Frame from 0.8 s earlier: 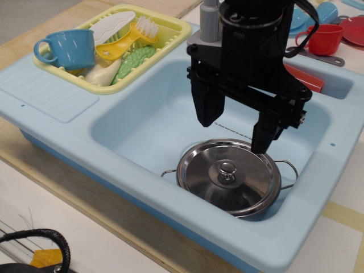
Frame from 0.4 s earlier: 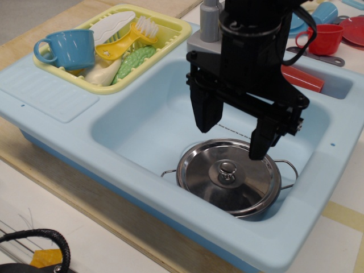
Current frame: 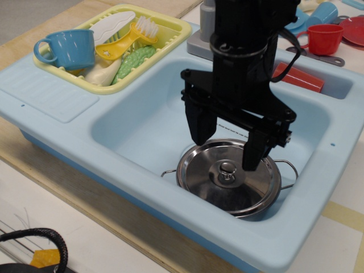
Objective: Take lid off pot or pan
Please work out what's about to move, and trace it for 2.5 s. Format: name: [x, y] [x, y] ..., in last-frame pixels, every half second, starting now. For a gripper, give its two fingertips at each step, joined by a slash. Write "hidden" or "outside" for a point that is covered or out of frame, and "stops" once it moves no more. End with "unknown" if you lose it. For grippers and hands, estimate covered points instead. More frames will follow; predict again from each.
steel lid with knob: [229, 177] [229, 177] [223, 176] [219, 165] [211, 127] [204, 93]
black robot gripper: [199, 143]/[249, 169] [192, 163]/[236, 186] [202, 175]/[226, 186] [207, 167]/[223, 173] [200, 130]/[215, 135] [194, 97]/[207, 101]

